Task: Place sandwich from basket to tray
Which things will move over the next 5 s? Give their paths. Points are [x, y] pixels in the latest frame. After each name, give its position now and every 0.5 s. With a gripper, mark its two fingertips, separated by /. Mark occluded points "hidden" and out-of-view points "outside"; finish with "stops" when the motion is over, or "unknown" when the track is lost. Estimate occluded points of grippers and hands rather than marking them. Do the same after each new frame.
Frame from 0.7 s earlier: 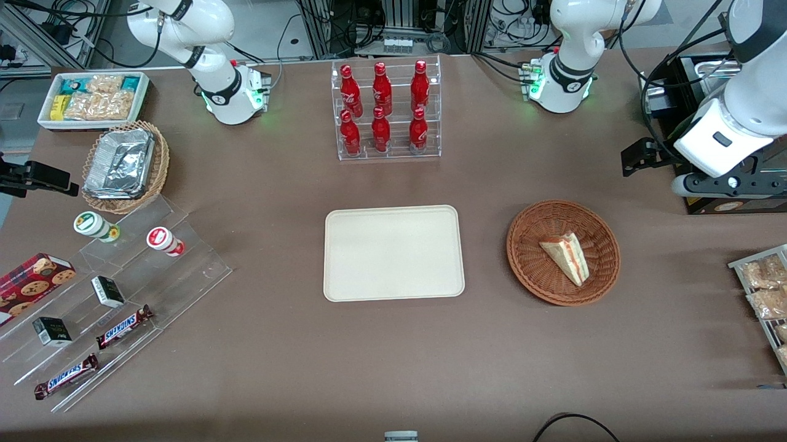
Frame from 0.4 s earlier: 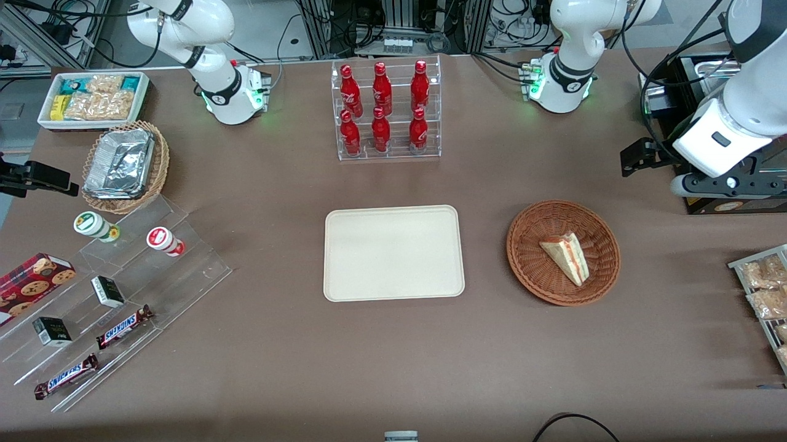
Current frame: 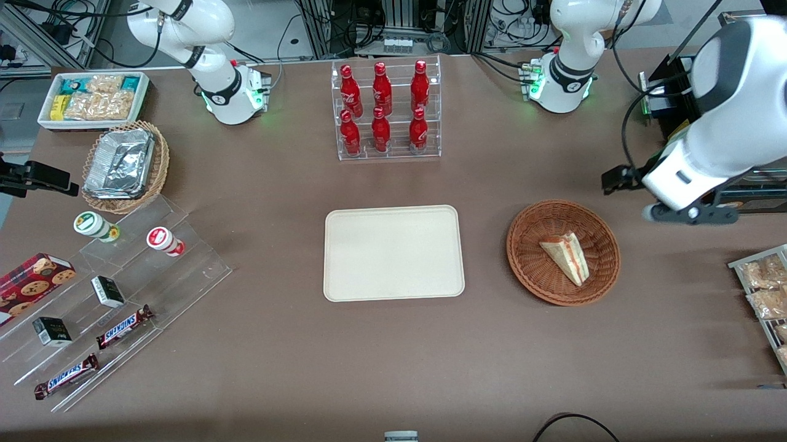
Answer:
triangular sandwich: [566, 258] [566, 258] [566, 258] [566, 258] [566, 258] [566, 259] [566, 261] [555, 264] [490, 268] [424, 265] [401, 258]
gripper: [607, 191]/[652, 193] [580, 219]/[620, 220] [570, 231]/[605, 224] [568, 245]/[591, 223] [562, 254]/[583, 231] [554, 257]/[575, 236] [561, 250]/[573, 240] [556, 252]/[562, 248] [489, 255]/[495, 253] [420, 251]/[427, 250] [397, 245]/[403, 244]

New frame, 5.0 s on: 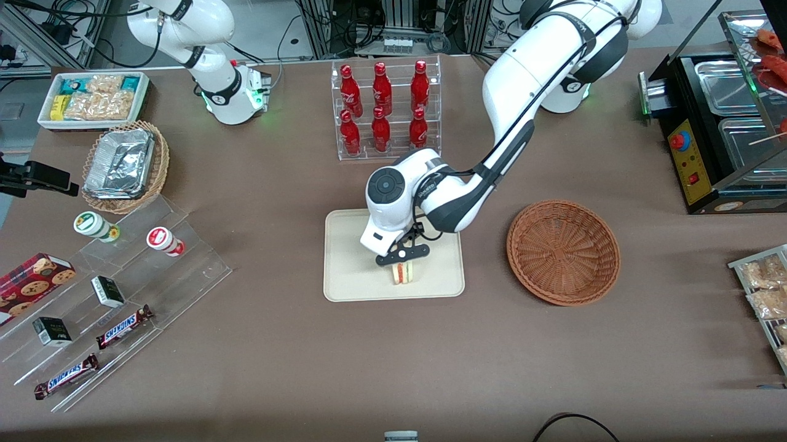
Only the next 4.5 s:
gripper: [397, 245]/[403, 244] [397, 248]/[403, 246] [393, 243]/[398, 241] [384, 246]/[407, 238] [378, 242]/[412, 231] [426, 249]/[465, 244] [516, 254]/[558, 256] [566, 241]/[612, 248] [608, 219]/[656, 231] [664, 185]/[716, 195]

